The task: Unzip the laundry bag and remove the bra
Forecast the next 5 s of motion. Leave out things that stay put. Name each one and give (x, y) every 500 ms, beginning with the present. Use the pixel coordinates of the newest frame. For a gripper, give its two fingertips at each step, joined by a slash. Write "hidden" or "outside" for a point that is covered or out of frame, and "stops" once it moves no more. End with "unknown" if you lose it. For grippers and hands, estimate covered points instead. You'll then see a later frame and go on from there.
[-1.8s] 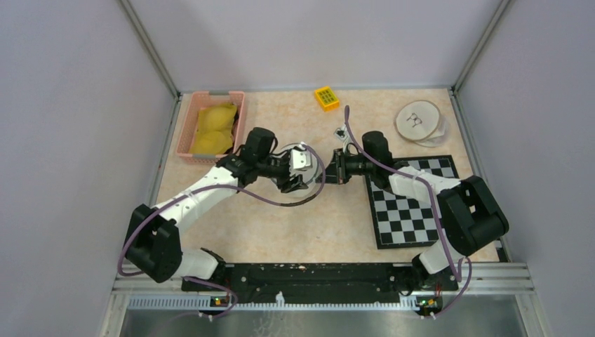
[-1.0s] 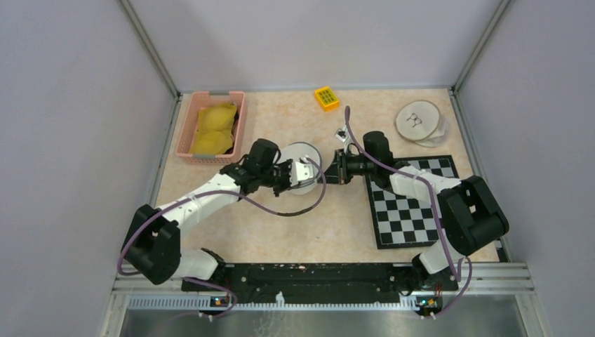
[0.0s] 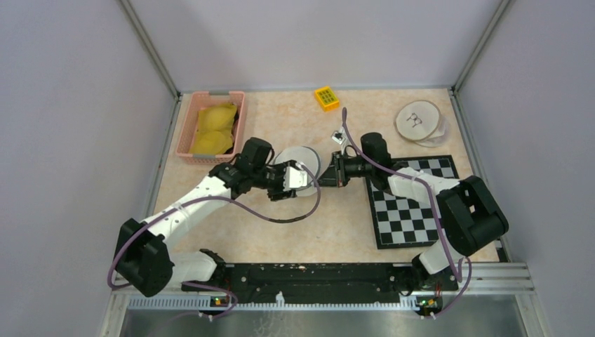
white mesh laundry bag: (298, 170) (301, 171) (303, 171) (304, 174) (308, 175) (306, 175) (303, 176) (302, 177) stops
robot's left gripper: (297, 180)/(297, 196) (301, 187)/(301, 187) (290, 187)/(290, 187) (290, 181)/(290, 196) (308, 183)/(309, 195) (304, 187)/(304, 187) (290, 182)/(290, 182) (296, 176)/(297, 191) (304, 185)/(304, 185) (297, 186)/(297, 186) (293, 170)/(295, 181)
robot's right gripper: (314, 184)/(314, 184) (315, 183)/(315, 183) (324, 179)/(324, 179) (319, 181)/(319, 181) (319, 180)/(319, 180) (323, 179)/(323, 179) (325, 178)/(325, 178) (318, 180)/(318, 180) (318, 180)/(318, 180) (326, 179)/(326, 179) (324, 170)/(324, 170)

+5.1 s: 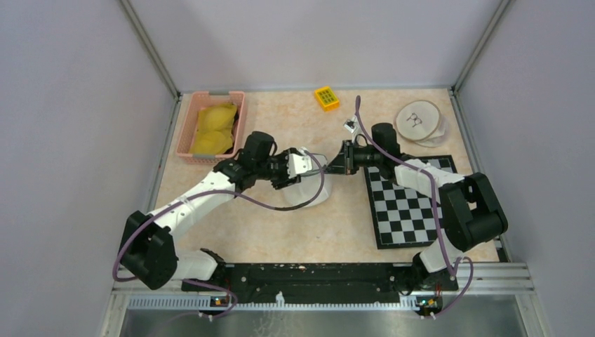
robot's left gripper: (296, 166)/(299, 181) (304, 175)/(304, 176) (302, 176)/(302, 176) (300, 160)/(300, 160) (296, 191)/(294, 207) (277, 183)/(286, 201) (273, 179)/(282, 188) (271, 164)/(276, 178) (282, 180)/(282, 193) (294, 203)/(292, 217) (298, 188)/(300, 204)
robot's right gripper: (323, 171)/(323, 171) (321, 172)/(321, 172) (326, 174)/(326, 174) (322, 154)/(322, 154) (324, 191)/(324, 191) (324, 202)/(324, 202) (325, 177)/(333, 171) (334, 183)/(341, 180) (326, 203)/(331, 202) (314, 167)/(318, 166) (317, 151)/(324, 149)

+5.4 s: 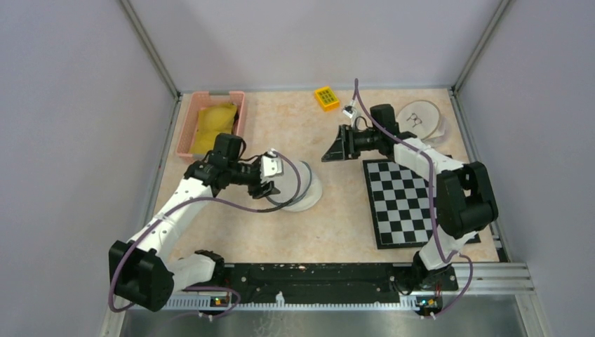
white mesh laundry bag: (296, 185) (292, 185) (294, 185) (294, 183) (295, 180) (295, 176) (296, 173) (297, 170) (298, 168) (296, 176) (297, 177)
white bra: hidden hidden hidden hidden hidden hidden (292, 182) (297, 182) (300, 183) (296, 187) (301, 190)
robot's left gripper: (279, 176)/(280, 192) (273, 193)/(271, 204) (278, 193)/(276, 202) (284, 197)/(284, 197) (287, 176)/(287, 176) (286, 150)/(286, 150) (284, 143)/(284, 143) (279, 138)/(279, 138) (278, 131)/(283, 135) (276, 124)/(285, 139) (292, 186)/(295, 204)
robot's right gripper: (322, 159)/(328, 159) (320, 182)/(325, 182) (317, 187)/(322, 187) (317, 188)/(322, 187) (317, 185)/(324, 184) (312, 168)/(321, 167) (309, 171)/(320, 170) (313, 176)/(318, 175) (319, 183)/(319, 183) (314, 182)/(314, 182) (314, 185)/(314, 185)

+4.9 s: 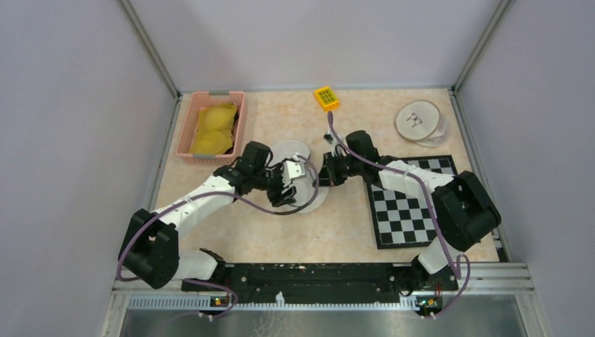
white bra: (301, 190) (302, 193) (301, 191) (302, 190) (302, 189) (303, 188) (303, 184) (304, 181) (305, 175) (304, 176) (302, 180)
robot's left gripper: (293, 184)/(296, 201) (287, 197)/(291, 218) (295, 191)/(294, 202) (299, 200)/(292, 215) (300, 203)/(300, 203) (301, 187)/(301, 187) (295, 176)/(295, 176) (296, 175)/(296, 175) (299, 175)/(299, 175) (301, 176)/(301, 176) (295, 177)/(303, 179)
robot's right gripper: (313, 184)/(313, 184) (319, 195)/(319, 195) (320, 199)/(320, 199) (320, 200)/(320, 200) (320, 198)/(320, 198) (323, 195)/(323, 195) (325, 184)/(325, 184) (323, 176)/(334, 171) (333, 188)/(342, 192) (319, 186)/(325, 191) (324, 189)/(324, 189)

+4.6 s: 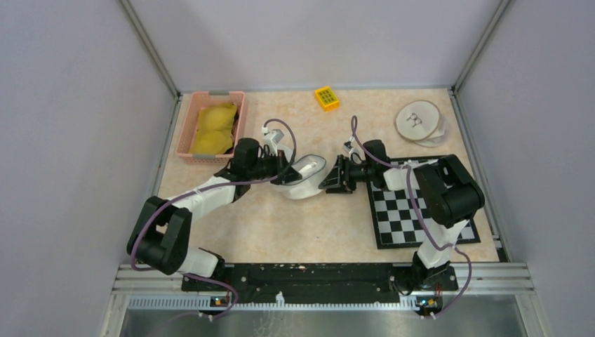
white bra: (304, 176) (302, 180) (301, 182) (301, 180) (299, 175) (301, 177) (303, 179) (303, 169) (302, 158) (301, 149) (309, 135)
robot's left gripper: (301, 176)/(301, 176) (295, 176)/(303, 178) (308, 169)/(317, 175) (311, 174)/(311, 175) (290, 157)/(290, 157) (281, 162)/(290, 164) (294, 168)/(302, 175) (297, 169)/(297, 169) (292, 149)/(292, 149) (292, 138)/(292, 138) (291, 129)/(291, 129)
robot's right gripper: (319, 186)/(325, 191) (324, 189)/(324, 189) (325, 186)/(325, 186) (325, 186)/(325, 186) (330, 185)/(330, 185) (331, 186)/(331, 186) (331, 187)/(331, 187) (331, 188)/(331, 188) (333, 188)/(333, 188) (331, 185)/(336, 186) (334, 158)/(343, 158)

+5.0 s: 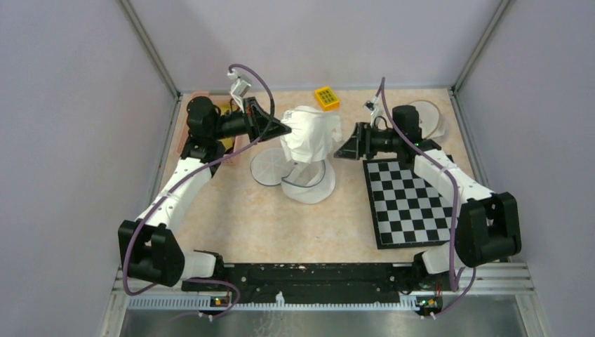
white bra: (310, 135) (306, 119) (305, 118) (311, 116) (331, 111) (324, 133) (319, 146) (315, 158) (280, 138) (250, 121) (234, 114)
robot's left gripper: (290, 127)/(290, 127) (288, 112)/(288, 112) (287, 113)/(287, 113) (275, 120)/(285, 129) (269, 96)/(279, 126) (294, 109)/(298, 139) (305, 120)/(307, 151) (307, 145)/(305, 165) (298, 143)/(298, 143) (242, 74)/(242, 74) (211, 48)/(211, 48)
robot's right gripper: (334, 155)/(343, 153) (330, 126)/(334, 127) (318, 123)/(318, 123) (326, 113)/(326, 113) (337, 106)/(337, 106) (328, 138)/(328, 138) (325, 151)/(325, 151) (329, 151)/(329, 151) (327, 156)/(327, 132) (333, 138)/(340, 110) (330, 141)/(338, 114)

